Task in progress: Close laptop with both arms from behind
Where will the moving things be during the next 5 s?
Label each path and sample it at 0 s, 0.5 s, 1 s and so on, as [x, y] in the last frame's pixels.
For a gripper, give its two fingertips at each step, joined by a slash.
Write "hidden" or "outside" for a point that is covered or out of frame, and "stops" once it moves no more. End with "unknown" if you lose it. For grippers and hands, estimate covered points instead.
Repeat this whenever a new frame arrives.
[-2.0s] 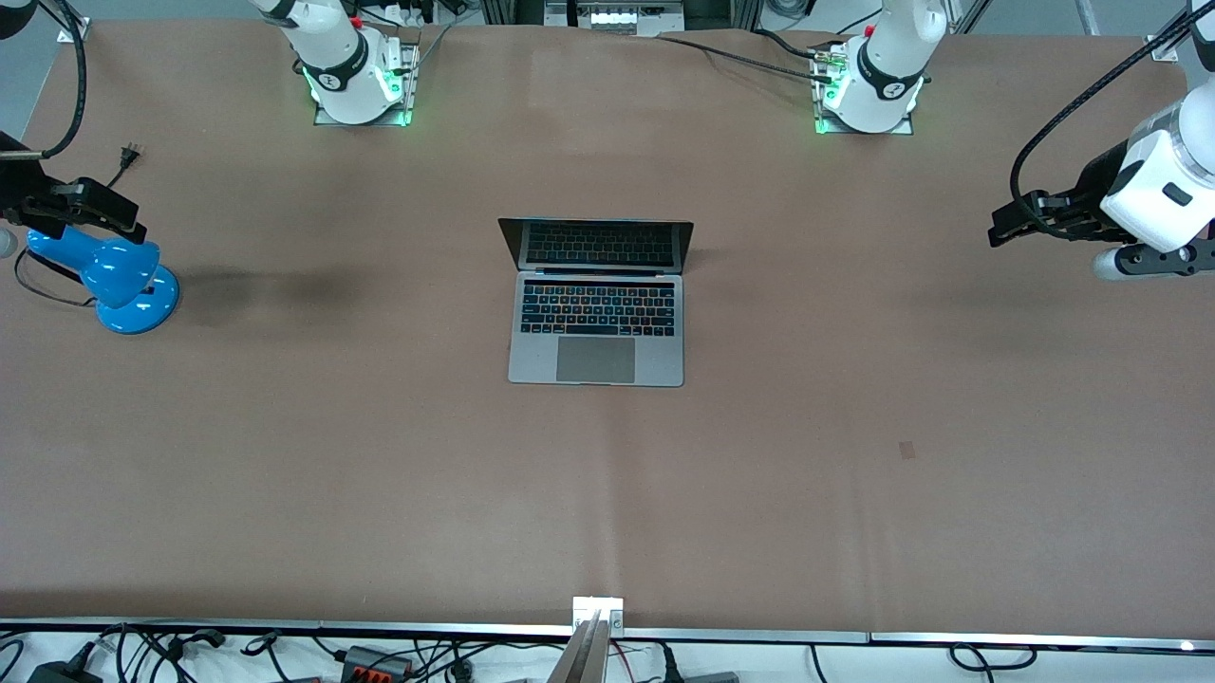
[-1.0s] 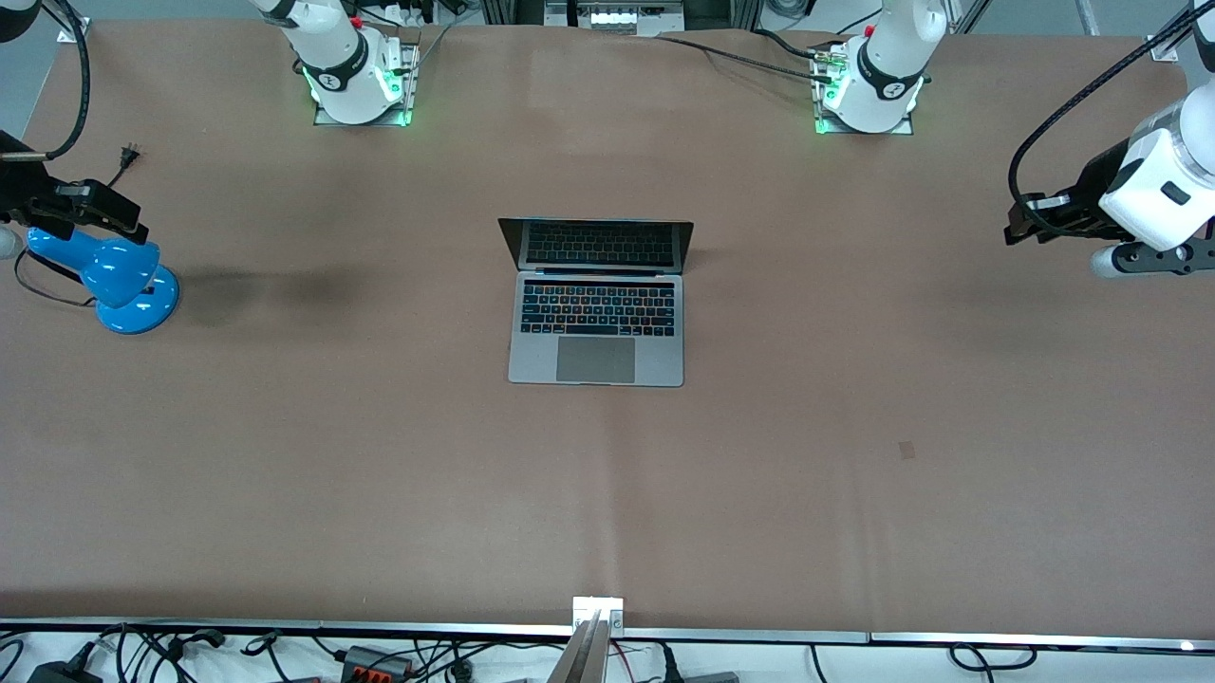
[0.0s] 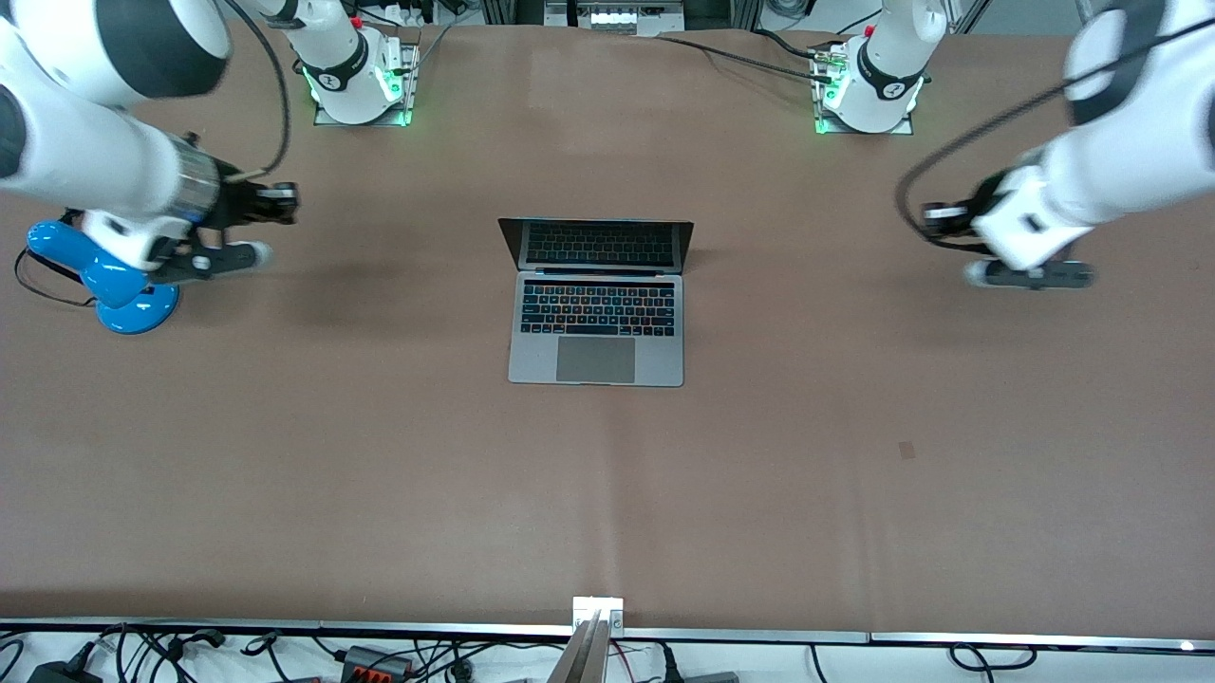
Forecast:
silver laptop: [596, 302] [596, 302] [596, 302] [596, 303] [596, 303] [596, 313] [596, 330] stops
robot's left gripper: [930, 235]/[930, 235] [818, 214]/[819, 214] [738, 198]/[739, 198] [702, 209]/[703, 210] [681, 229]/[681, 229] [670, 249]/[670, 249] [675, 278]/[676, 278] [679, 305]/[680, 305] [674, 325]/[675, 325] [670, 334]/[671, 334] [670, 337]/[671, 337]
robot's right gripper: [286, 218]/[286, 218] [413, 195]/[414, 195] [502, 180]/[502, 180] [506, 198]/[507, 198] [507, 210]/[508, 210] [509, 225]/[510, 225] [510, 258]/[510, 258] [514, 298]/[514, 298] [518, 338]/[518, 338] [521, 348]/[522, 348] [522, 350]/[523, 350]

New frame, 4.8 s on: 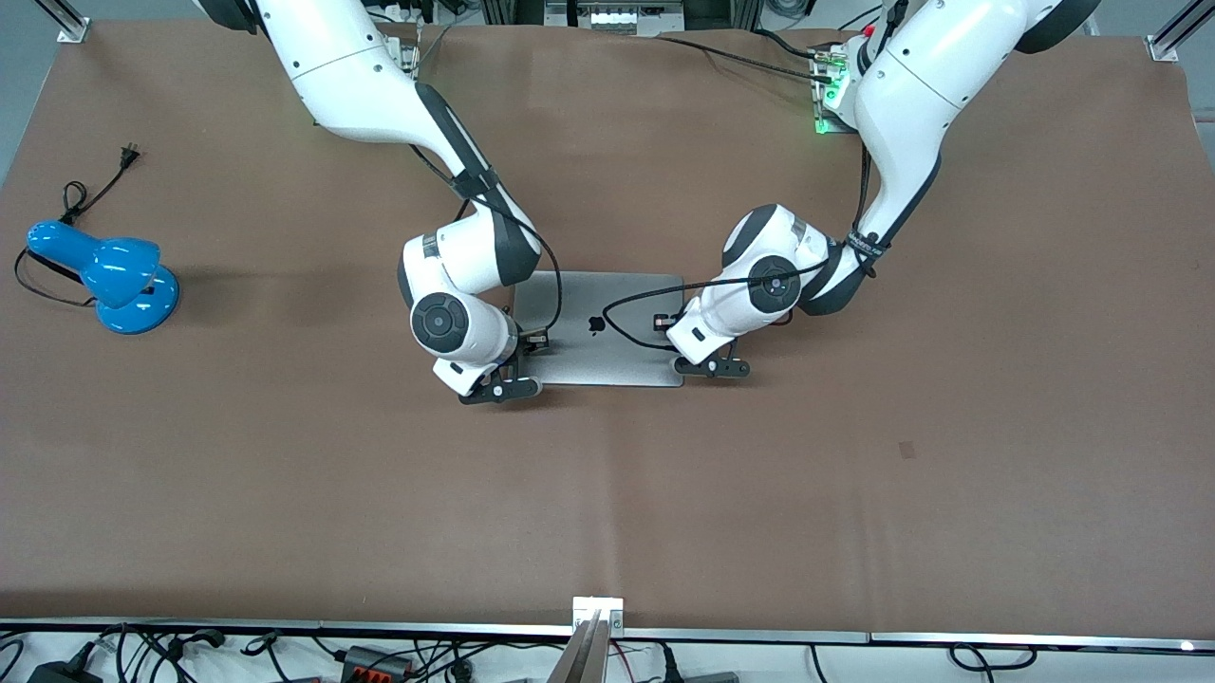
robot's left gripper: [670, 336]/[670, 336] [679, 342]/[680, 342] [761, 316]/[761, 316] [840, 292]/[841, 292] [946, 233]/[948, 233] [939, 241]/[971, 238] [949, 245]/[1021, 238] [967, 243]/[1038, 238] stops
robot's right gripper: [522, 350]/[523, 350] [522, 350]/[523, 350] [506, 361]/[506, 361] [426, 364]/[438, 364] [280, 338]/[339, 342] [188, 326]/[259, 336] [102, 325]/[169, 338] [52, 316]/[125, 326] [53, 287]/[128, 295] [60, 256]/[134, 262] [61, 256]/[135, 261]

